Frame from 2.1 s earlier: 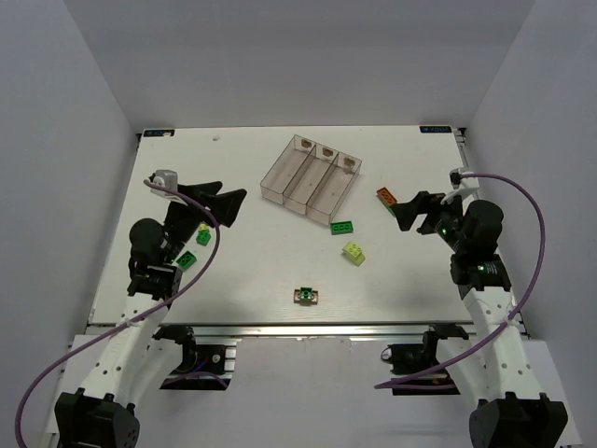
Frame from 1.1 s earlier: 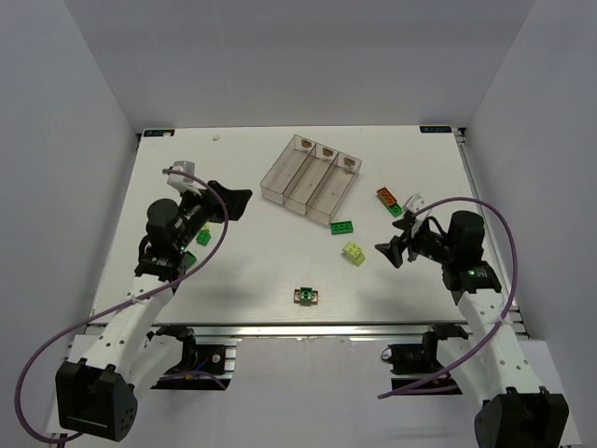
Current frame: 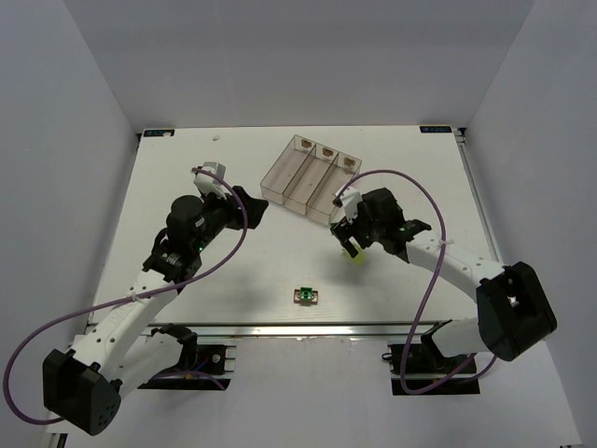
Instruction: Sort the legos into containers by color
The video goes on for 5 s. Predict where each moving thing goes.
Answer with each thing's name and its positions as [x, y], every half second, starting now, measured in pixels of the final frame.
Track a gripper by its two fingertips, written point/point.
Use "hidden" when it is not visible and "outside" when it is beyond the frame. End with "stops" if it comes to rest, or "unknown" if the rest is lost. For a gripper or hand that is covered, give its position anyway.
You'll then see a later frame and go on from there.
lime square brick: [352, 250] [352, 250] hidden hidden [346, 245] [328, 228] [320, 224] [330, 223] stops
lime sloped brick: [355, 256] [355, 256] [355, 256] [354, 256] [348, 253] [331, 238] [322, 236] [329, 236] stops
robot's left gripper: [245, 198]/[267, 201] [247, 201]/[268, 204] [248, 200]/[269, 204] [250, 201]/[271, 205] [261, 201]/[279, 208] [278, 200]/[291, 210] [289, 189]/[300, 198] [299, 205]/[306, 215] [307, 212]/[314, 223] [314, 219]/[320, 230] [318, 224]/[323, 236]
robot's right gripper: [342, 243]/[361, 223] [342, 251]/[355, 233] [345, 256]/[355, 242] [347, 253]/[353, 245] [346, 253]/[352, 245] [336, 242]/[342, 234] [315, 221]/[320, 214] [327, 225]/[330, 218] [326, 229]/[329, 222] stops

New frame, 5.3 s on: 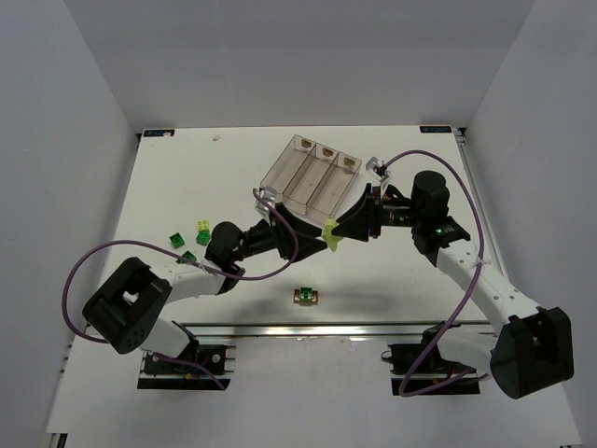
lime square brick: [332, 226] [332, 227] [331, 228] [333, 222] [334, 203] [335, 184] hidden hidden [333, 187] stops
lime sloped brick: [329, 240] [329, 241] [329, 242] [329, 239] [327, 230] [318, 220] [306, 215] [301, 212] [307, 209] hidden hidden
robot's left gripper: [324, 231]/[327, 244] [326, 234]/[328, 244] [327, 235]/[329, 244] [328, 237]/[329, 243] [323, 228]/[328, 233] [310, 218]/[318, 221] [293, 207]/[302, 210] [292, 209]/[302, 212] [298, 216]/[307, 219] [315, 186]/[325, 190] [327, 177]/[337, 180]
robot's right gripper: [331, 229]/[333, 223] [331, 231]/[332, 225] [330, 231]/[331, 225] [331, 233]/[331, 226] [332, 221]/[335, 214] [331, 176]/[339, 172] [327, 173]/[335, 171] [322, 176]/[343, 169] [341, 194]/[357, 178] [353, 223]/[371, 199] [364, 209]/[364, 209]

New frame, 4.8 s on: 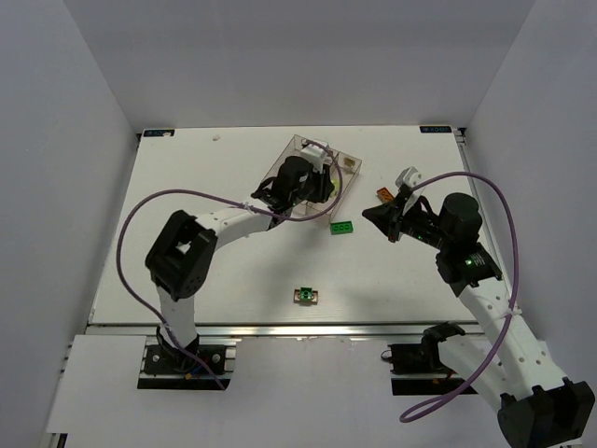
robot's left gripper: [323, 183]/[333, 186] [326, 173]/[336, 176] [324, 177]/[334, 180] [320, 179]/[334, 183] [324, 184]/[324, 184] [284, 185]/[305, 193] [282, 195]/[301, 203] [260, 187]/[285, 192] [205, 196]/[234, 192] [189, 208]/[212, 205] [191, 219]/[211, 217]
robot's right gripper: [363, 211]/[363, 211] [365, 207]/[365, 207] [366, 206]/[366, 206] [366, 206]/[366, 206] [365, 207]/[367, 205] [356, 209]/[375, 195] [359, 178]/[376, 167] [362, 192]/[377, 181] [352, 177]/[361, 167] [343, 213]/[346, 209] [344, 221]/[347, 216]

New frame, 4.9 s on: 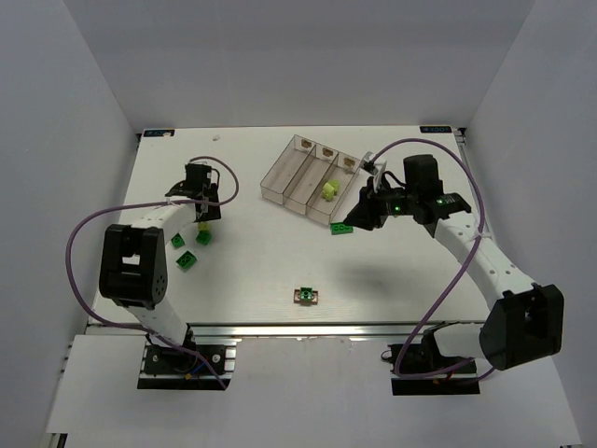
small lime brick: [203, 226] [203, 226] [203, 226] [203, 226] hidden hidden hidden hidden hidden [327, 203] [327, 203]
robot's left gripper: [190, 218]/[210, 215] [191, 224]/[211, 222] [191, 226]/[209, 224] [195, 227]/[211, 226] [199, 228]/[209, 227] [226, 202]/[235, 202] [289, 185]/[298, 186] [316, 191]/[326, 192] [317, 191]/[327, 193] [321, 192]/[326, 193] [272, 194]/[297, 201]
robot's right gripper: [343, 221]/[347, 216] [343, 221]/[347, 215] [344, 222]/[348, 216] [344, 222]/[348, 215] [344, 222]/[348, 215] [344, 222]/[348, 215] [349, 215]/[349, 215] [351, 212]/[351, 212] [351, 212]/[351, 212] [353, 210]/[353, 210] [356, 216]/[376, 200]

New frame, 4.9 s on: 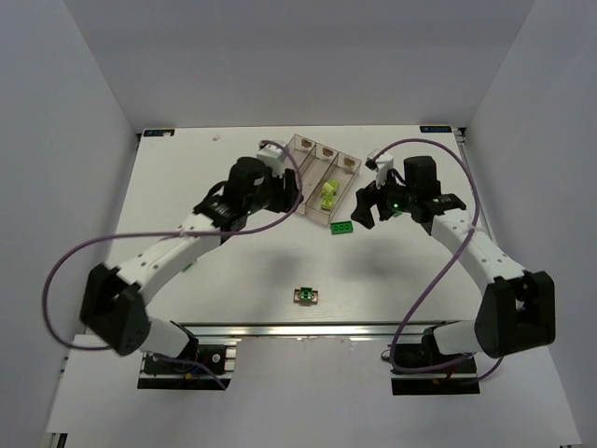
flat orange brick: hidden hidden hidden [386, 197] [386, 197] [386, 197] hidden [373, 182] [362, 196] [356, 207] [346, 214]
flat green brick: [393, 207] [393, 207] [393, 207] [393, 207] [393, 207] [393, 207] [390, 208] [379, 195] [363, 211] [357, 224] [347, 232]
robot's left gripper: [286, 193]/[303, 198] [264, 191]/[291, 199] [260, 190]/[287, 199] [260, 191]/[287, 201] [260, 191]/[286, 201] [259, 192]/[286, 201] [260, 192]/[286, 202] [287, 201]/[307, 217] [308, 217]/[319, 236] [322, 224]/[329, 240] [330, 230]/[335, 248]
robot's right gripper: [352, 216]/[371, 200] [359, 190]/[376, 174] [373, 203]/[391, 188] [374, 203]/[392, 189] [375, 204]/[393, 192] [376, 203]/[390, 194] [377, 202]/[385, 197] [366, 184]/[373, 180] [355, 194]/[357, 191] [350, 207]/[349, 200] [339, 214]/[338, 207]

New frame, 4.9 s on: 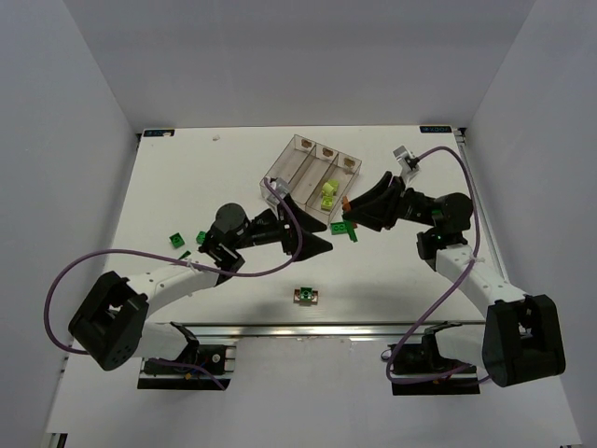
flat orange brick: [349, 212] [338, 220] [329, 228] [327, 230] [329, 228] [330, 226] [338, 217] [345, 208] [347, 199] [350, 199] [353, 196]
flat green brick: [350, 230] [340, 238] [331, 243] [327, 242] [328, 240] [329, 238] [329, 238] [324, 221] [310, 178] hidden [300, 190]
robot's left gripper: [327, 227]/[333, 245] [331, 233]/[335, 252] [334, 236]/[337, 253] [335, 237]/[337, 252] [336, 242]/[337, 252] [336, 241]/[337, 250] [334, 239]/[336, 247] [330, 240]/[334, 248] [307, 189]/[316, 192] [308, 176]/[317, 178] [297, 178]/[310, 181]
robot's right gripper: [343, 212]/[342, 205] [333, 219]/[333, 212] [322, 231]/[321, 223] [320, 232]/[319, 223] [323, 231]/[322, 221] [324, 227]/[324, 218] [331, 221]/[333, 212] [340, 212]/[342, 203] [341, 204]/[346, 196] [345, 204]/[350, 195] [347, 202]/[353, 193]

